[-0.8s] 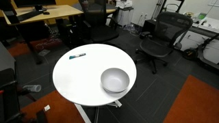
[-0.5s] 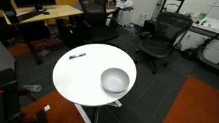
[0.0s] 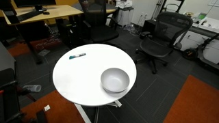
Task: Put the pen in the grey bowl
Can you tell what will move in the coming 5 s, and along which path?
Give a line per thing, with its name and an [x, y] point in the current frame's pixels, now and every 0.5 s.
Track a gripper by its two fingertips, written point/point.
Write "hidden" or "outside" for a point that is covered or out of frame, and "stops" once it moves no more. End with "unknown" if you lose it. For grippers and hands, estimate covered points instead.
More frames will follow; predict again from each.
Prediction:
gripper: [17, 22]/[14, 14] [19, 23]/[15, 15] [37, 30]/[31, 23] [52, 35]/[48, 28] [65, 41]/[60, 34] [72, 48]/[68, 41] [77, 52]/[73, 46] [79, 56]/[76, 50] [79, 58]/[76, 52] [78, 59]/[76, 56] [78, 58]/[77, 57]

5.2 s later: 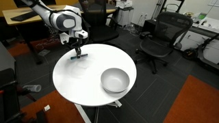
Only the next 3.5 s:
teal marker pen: [79, 56] [89, 53] [101, 58] [111, 64] [114, 69] [115, 73] [114, 85] [114, 85]
gripper: [79, 58]/[79, 56] [88, 55]/[87, 53] [100, 58]/[100, 57] [110, 66]/[110, 64] [113, 71]/[113, 69] [114, 74]/[114, 71] [115, 76]/[116, 67] [115, 76]/[116, 66]

